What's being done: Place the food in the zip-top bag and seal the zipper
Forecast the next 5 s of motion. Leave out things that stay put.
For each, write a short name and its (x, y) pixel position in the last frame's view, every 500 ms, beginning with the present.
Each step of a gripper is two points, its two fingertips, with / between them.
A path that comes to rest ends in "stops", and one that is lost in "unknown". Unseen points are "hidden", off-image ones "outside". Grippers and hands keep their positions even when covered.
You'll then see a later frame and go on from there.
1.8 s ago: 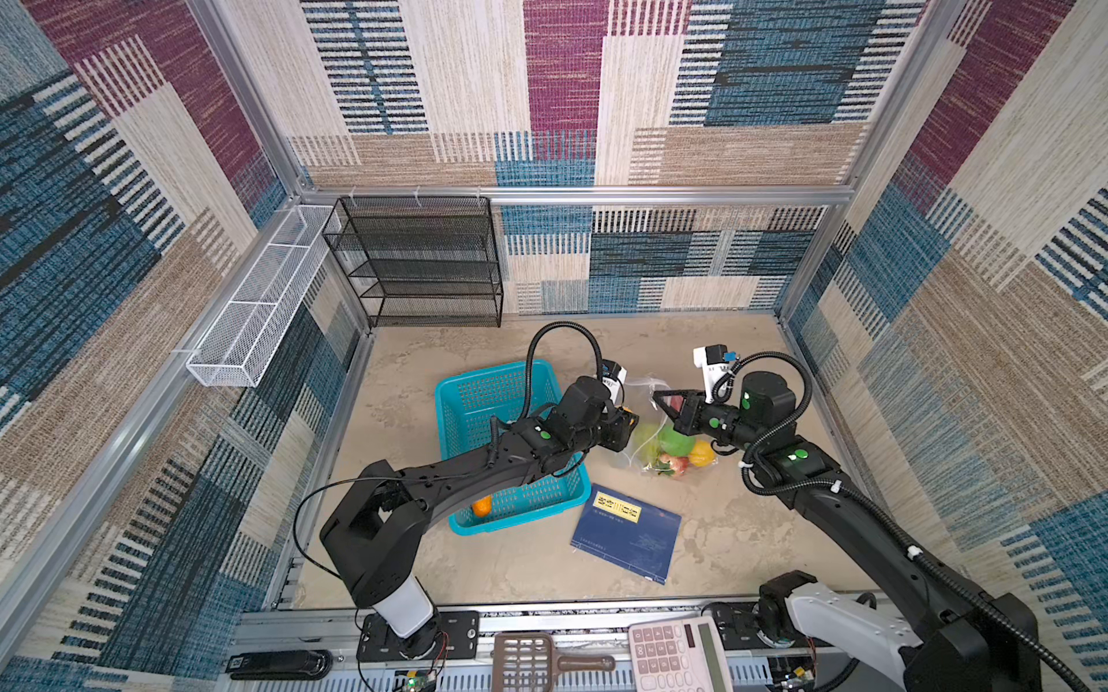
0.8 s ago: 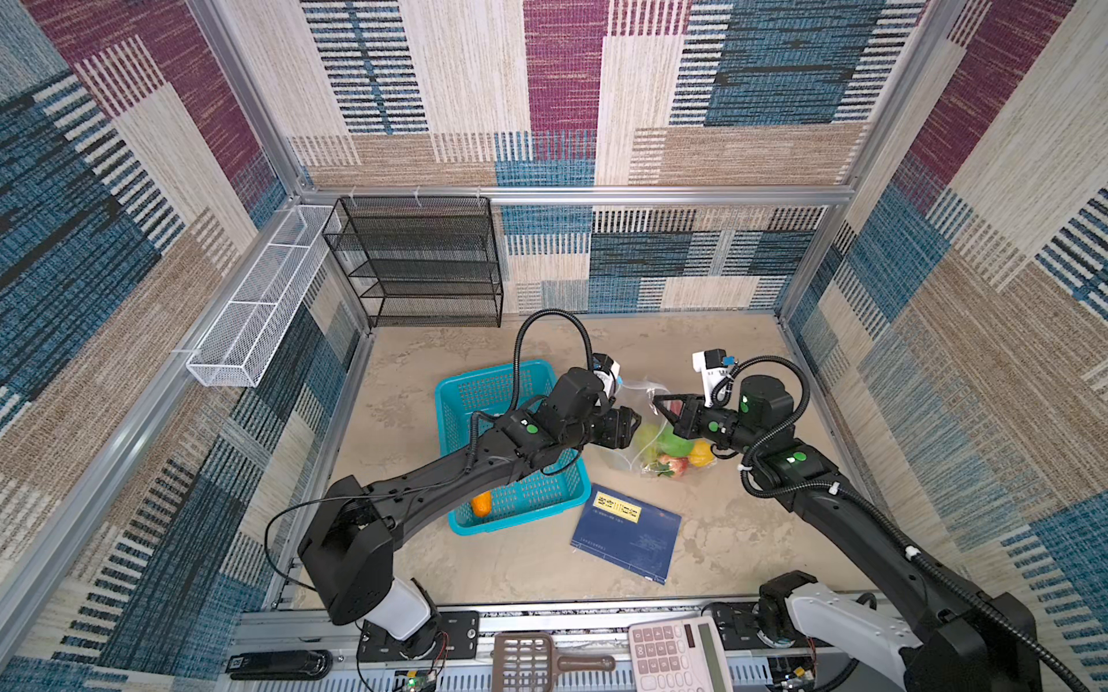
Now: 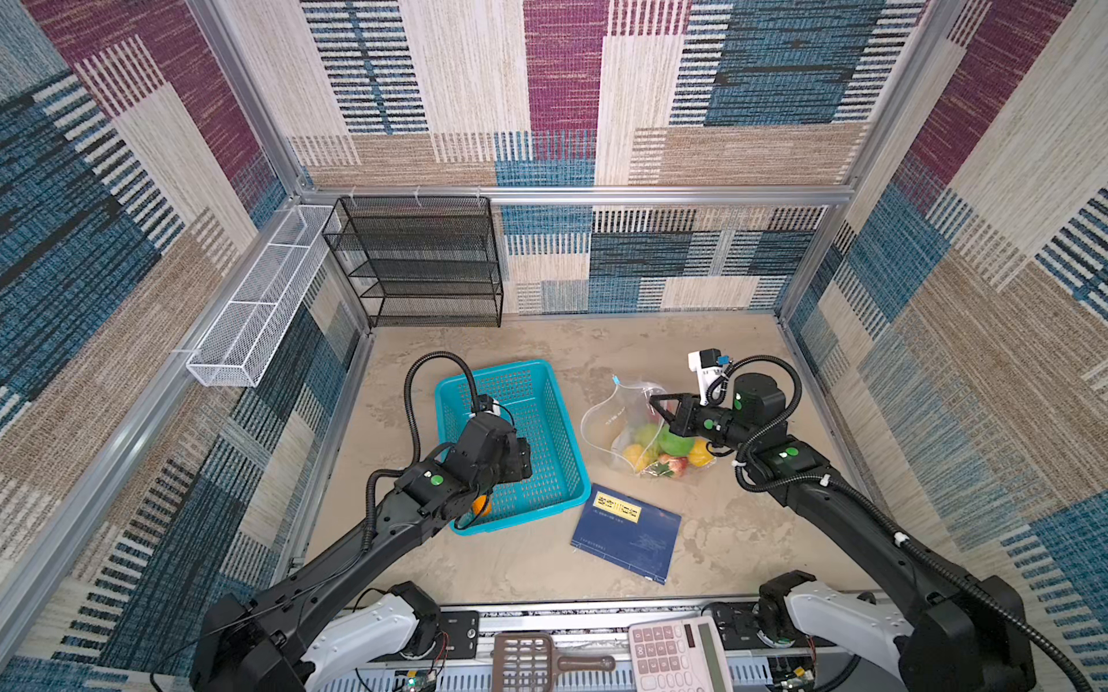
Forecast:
long orange-yellow fruit: (481, 503) (481, 503) (490, 496) (494, 494) (493, 496) (514, 479) (552, 447) (590, 415) (615, 404) (628, 413) (628, 410)
robot's left gripper: (495, 454)/(529, 449) (469, 482)/(505, 477) (480, 481)/(514, 477) (486, 470)/(521, 467) (478, 482)/(510, 482) (489, 483)/(505, 483) (504, 459)/(520, 459) (568, 419)/(583, 424) (625, 412)/(639, 420) (622, 422)/(636, 430) (618, 410)/(634, 418)

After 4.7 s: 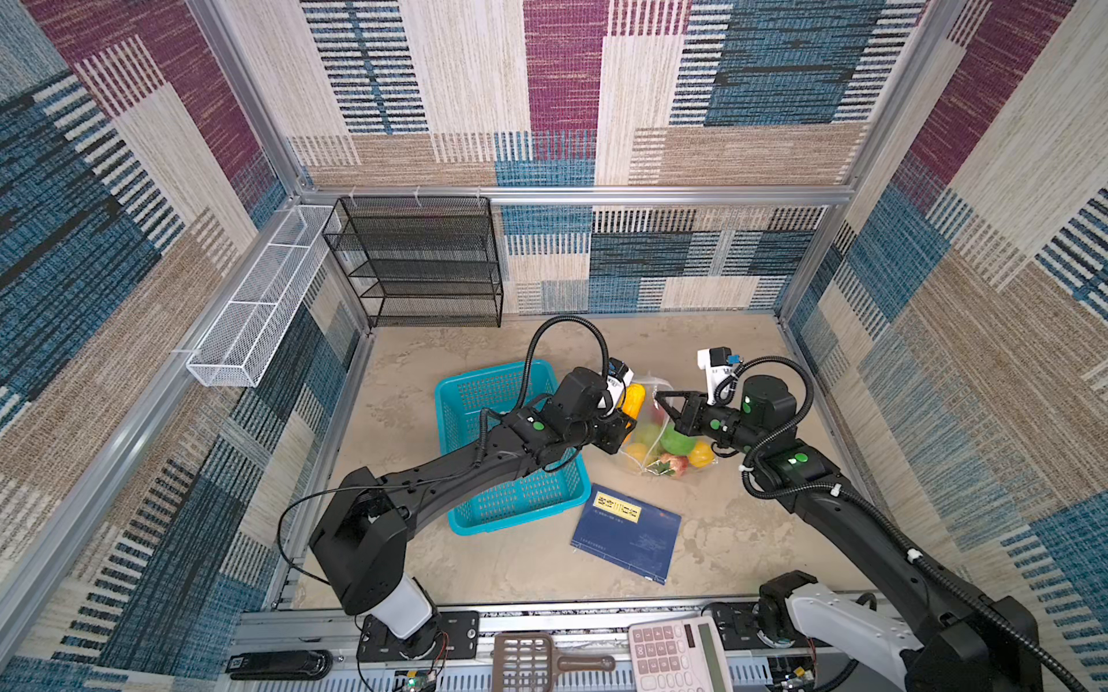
clear zip-top bag: (661, 431) (661, 431) (658, 431) (656, 431) (658, 429) (637, 419) (624, 413) (628, 415) (628, 417) (627, 422) (624, 426)
long orange-yellow fruit: (630, 408) (627, 412) (621, 424) (622, 433) (623, 434) (618, 437) (616, 439) (618, 439) (617, 437) (615, 428) (614, 416)
yellow toy fruit: (639, 455) (639, 455) (639, 455) (636, 455) (639, 455) (625, 453) (616, 452) (618, 452) (618, 452) (613, 451) (605, 450)
green round fruit: (677, 441) (677, 441) (677, 441) (677, 441) (678, 441) (652, 433) (632, 430) stops
small yellow-orange fruit: (701, 455) (701, 455) (701, 455) (701, 455) (701, 455) (656, 454) (627, 454) (639, 457) stops
red strawberry with green leaves: (672, 465) (672, 465) (672, 465) (672, 465) (672, 465) (636, 463) (613, 464) stops
robot's left gripper: (620, 416)/(634, 424) (616, 413)/(637, 422) (604, 403)/(631, 413) (587, 405)/(607, 413) (612, 409)/(613, 409) (613, 373)/(613, 373) (626, 376)/(626, 376) (625, 377)/(625, 377) (625, 377)/(625, 377) (618, 376)/(629, 377) (576, 386)/(601, 387)
robot's right gripper: (657, 395)/(657, 395) (657, 398)/(657, 398) (657, 398)/(657, 398) (658, 396)/(658, 396) (657, 397)/(657, 397) (650, 362)/(650, 362) (640, 376)/(651, 372) (632, 328)/(652, 320) (598, 342)/(618, 331) (611, 347)/(612, 346) (615, 348)/(615, 348)

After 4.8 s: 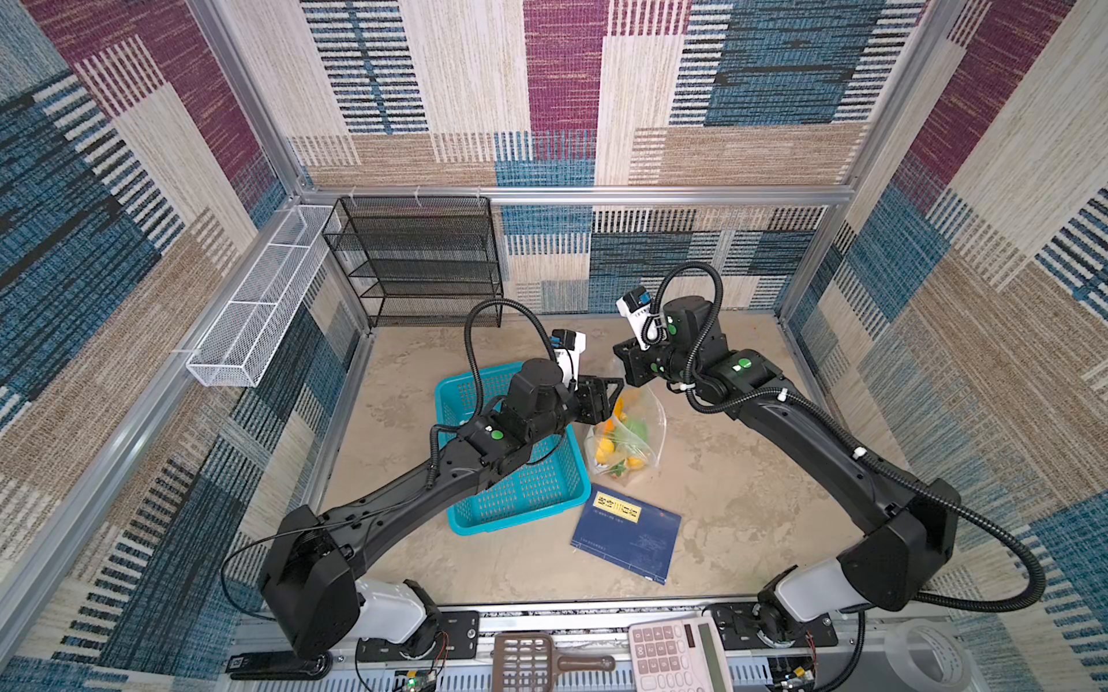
green round fruit: (634, 432) (634, 432) (639, 434) (644, 437) (643, 443) (642, 445) (646, 447) (649, 449) (643, 447) (641, 445) (632, 436)
small yellow-orange fruit: (635, 462) (635, 462) (642, 464) (646, 464) (648, 464) (648, 467) (650, 472) (653, 476) (650, 472) (648, 469) (636, 462)
red strawberry with green leaves: (618, 469) (616, 469) (621, 472) (628, 473) (630, 474) (630, 475) (632, 480) (635, 484) (633, 483) (632, 481) hidden
robot's left gripper: (596, 380)/(622, 382) (582, 401)/(600, 402) (630, 411)/(638, 412) (639, 413)/(643, 413) (645, 406)/(649, 407) (647, 406)/(651, 406) (633, 406)/(653, 409) (574, 395)/(598, 397) (583, 373)/(600, 382) (606, 374)/(607, 375) (593, 362)/(594, 362)
robot's right gripper: (616, 349)/(616, 349) (611, 348)/(611, 348) (609, 351)/(615, 349) (609, 350)/(630, 342) (611, 364)/(632, 354) (617, 368)/(632, 360) (625, 361)/(625, 361) (622, 356)/(622, 356) (613, 355)/(613, 355) (610, 355)/(611, 355) (619, 334)/(639, 319)

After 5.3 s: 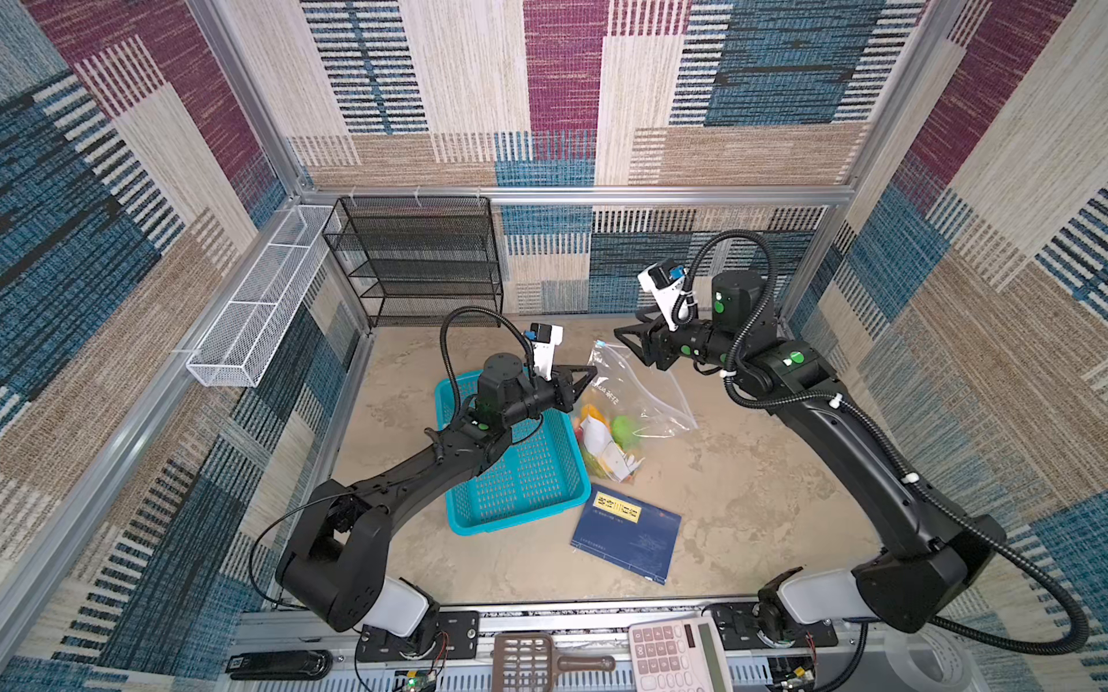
robot's left gripper: (596, 370)/(596, 370) (599, 376)/(600, 376) (601, 378)/(602, 378) (589, 372)/(603, 378) (596, 350)/(604, 357) (607, 351)/(611, 355) (612, 352)/(612, 352) (603, 352)/(604, 352) (612, 362)/(618, 370) stops
robot's right gripper: (616, 331)/(636, 315) (604, 352)/(617, 335) (604, 351)/(608, 344) (609, 353)/(610, 351) (610, 359)/(611, 356) (610, 361)/(611, 359) (613, 363)/(614, 361) (622, 375)/(624, 372) (622, 363)/(624, 360) (621, 366)/(622, 364) (630, 368)/(632, 366)

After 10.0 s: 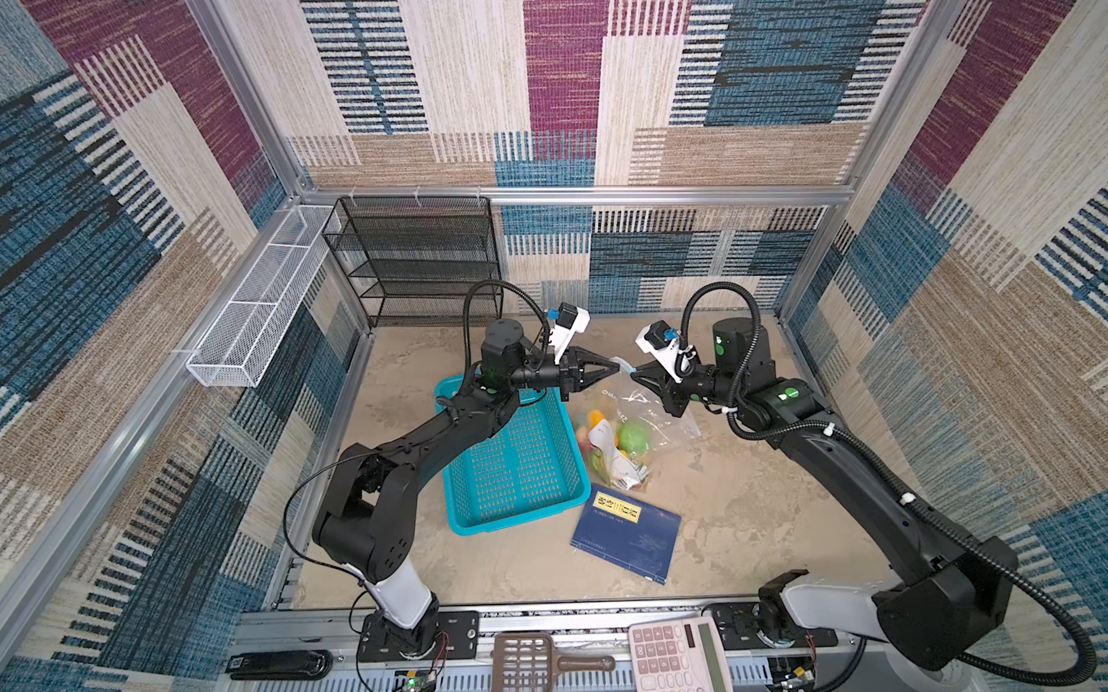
clear zip-top bag: (632, 424) (626, 416) (621, 409) (616, 402) (611, 394) (608, 398) (611, 396) (614, 390) (633, 396) (654, 394) (672, 403)
long orange-yellow fruit: (599, 422) (602, 419) (603, 415) (599, 411) (596, 407) (594, 408) (594, 405) (601, 399) (615, 408) (625, 403) (642, 398)
yellow toy fruit: (606, 458) (604, 457) (602, 456) (600, 453) (599, 450) (599, 452) (599, 450) (600, 444) (616, 447) (642, 426) (672, 420)
green round fruit: (632, 438) (628, 434) (624, 431) (621, 427) (618, 424) (616, 426) (616, 422) (622, 422) (640, 435) (660, 434) (668, 434)
red strawberry with green leaves: hidden hidden (613, 472) (611, 466) (608, 460) (606, 462) (608, 458) (609, 456) (621, 461) (632, 452) (651, 445)
red-yellow peach: (587, 439) (584, 432) (581, 425) (578, 420) (575, 415) (575, 417) (575, 415) (579, 407) (592, 414) (604, 408) (620, 403)
robot's left gripper: (617, 366)/(617, 366) (613, 351)/(613, 351) (605, 333)/(605, 333) (590, 318)/(590, 318) (588, 317)/(589, 317) (585, 326)/(586, 326) (586, 323)/(586, 323) (559, 326)/(577, 330) (480, 372)/(522, 368) (449, 404)/(492, 393) (440, 408)/(482, 395)
robot's right gripper: (634, 375)/(636, 373) (651, 386)/(653, 384) (660, 401)/(662, 399) (663, 413)/(665, 411) (666, 416)/(668, 415) (647, 397)/(675, 374) (614, 369)/(625, 361) (613, 363)/(613, 363) (653, 360)/(653, 360) (705, 368)/(705, 368) (719, 382)/(731, 384)

